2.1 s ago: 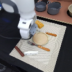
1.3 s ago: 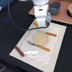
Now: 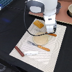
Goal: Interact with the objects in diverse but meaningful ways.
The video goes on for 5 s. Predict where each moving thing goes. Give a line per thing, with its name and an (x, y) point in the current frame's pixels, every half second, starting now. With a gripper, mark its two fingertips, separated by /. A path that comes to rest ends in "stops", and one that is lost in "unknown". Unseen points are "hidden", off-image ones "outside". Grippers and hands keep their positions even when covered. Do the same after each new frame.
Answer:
brown sausage: (19, 51) (19, 51) (19, 51) (19, 51) (19, 51) (19, 51) (19, 51) (19, 51) (19, 51) (19, 52) (17, 53)
gripper: (49, 28)/(48, 24) (49, 28)/(48, 23) (52, 22)/(50, 15) (51, 20)/(49, 13) (45, 26)/(44, 19) (37, 33)/(39, 24) (29, 39)/(33, 30) (20, 45)/(29, 37) (13, 54)/(22, 46) (11, 55)/(21, 48) (13, 53)/(17, 50)

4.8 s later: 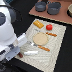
brown sausage: (18, 53) (16, 54) (23, 49) (32, 42) (39, 35) (38, 37) (41, 37) (43, 37) (44, 37) stops
gripper: (12, 54)/(18, 49) (14, 53)/(16, 51) (17, 50)/(19, 49) (29, 42)/(30, 40) (37, 35)/(37, 33) (36, 36)/(37, 34) (36, 37)/(37, 36) (41, 37)/(41, 35) (43, 37)/(43, 33) (42, 39)/(42, 31) (41, 35)/(41, 26)

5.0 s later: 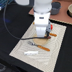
yellow bread loaf: (39, 24) (39, 24) (39, 24) (39, 24) (39, 24) (39, 24) (39, 24) (39, 24) (40, 24) (41, 24) (41, 23)
gripper: (41, 35)/(41, 26) (43, 27)/(43, 19) (41, 20)/(44, 14) (38, 17)/(43, 12) (37, 18)/(42, 12) (36, 20)/(43, 15) (36, 21)/(43, 17) (36, 23)/(43, 20) (35, 23)/(42, 20) (37, 22)/(42, 21) (38, 22)/(42, 21)

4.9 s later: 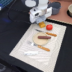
yellow bread loaf: (41, 24) (40, 20) (37, 20) (33, 23) (28, 28) (21, 35) (19, 42) (19, 44) stops
gripper: (38, 22)/(42, 21) (36, 19)/(41, 17) (32, 17)/(37, 16) (28, 21)/(33, 20) (23, 27)/(28, 25) (16, 34)/(22, 31) (13, 40)/(19, 37) (15, 44)/(20, 41) (13, 44)/(22, 39) (19, 37)/(28, 31) (29, 33)/(35, 26)

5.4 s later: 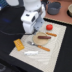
red tomato: (49, 27) (49, 27) (49, 27) (49, 27) (49, 27) (49, 27) (49, 27) (49, 27) (49, 27) (48, 24) (46, 22)
gripper: (34, 32)/(39, 25) (39, 31)/(43, 24) (44, 30)/(46, 22) (48, 27)/(49, 20) (49, 26)/(50, 19) (48, 28)/(49, 21) (48, 30)/(49, 23) (49, 29)/(51, 23) (51, 28)/(51, 24) (51, 26)/(52, 22) (47, 24)/(48, 20)

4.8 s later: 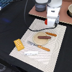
red tomato: (48, 22) (43, 21) hidden (31, 29) hidden hidden (25, 35) stops
gripper: (49, 24)/(50, 20) (44, 24)/(44, 20) (38, 26)/(39, 22) (32, 31)/(34, 26) (27, 35)/(29, 31) (25, 37)/(29, 31) (26, 36)/(31, 29) (32, 30)/(36, 22) (37, 31)/(41, 24) (38, 34)/(42, 27) (38, 37)/(42, 30)

